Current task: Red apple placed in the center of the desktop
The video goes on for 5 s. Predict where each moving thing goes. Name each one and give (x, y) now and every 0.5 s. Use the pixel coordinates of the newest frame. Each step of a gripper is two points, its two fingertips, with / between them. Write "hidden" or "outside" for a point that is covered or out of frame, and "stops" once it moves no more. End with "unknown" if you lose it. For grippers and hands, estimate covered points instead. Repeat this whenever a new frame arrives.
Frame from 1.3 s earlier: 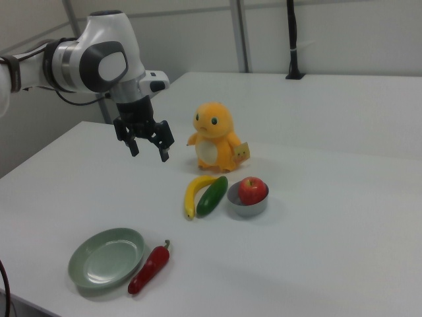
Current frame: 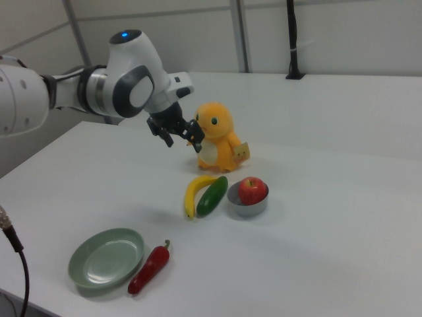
red apple: (252, 192) (252, 192) (253, 192) (255, 192) (256, 193) (257, 191) (257, 183) (246, 159) (219, 180) (205, 198) (204, 211)
gripper: (200, 150)/(174, 146) (234, 156)/(208, 155) (255, 169)/(229, 170) (263, 182)/(238, 185) (267, 186)/(244, 190) (266, 187)/(247, 191) (267, 179)/(248, 184) (257, 148)/(237, 148) (226, 165)/(204, 167) (217, 193)/(194, 198) (218, 207)/(196, 214)

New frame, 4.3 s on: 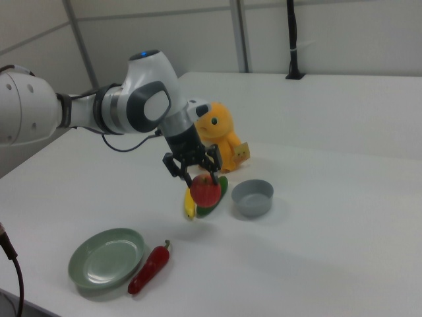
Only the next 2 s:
red apple: (206, 191) (205, 205) (204, 218) (203, 222) (202, 223)
gripper: (217, 183)/(194, 187) (218, 201)/(196, 207) (216, 211)/(193, 217) (218, 208)/(188, 217) (218, 193)/(187, 202)

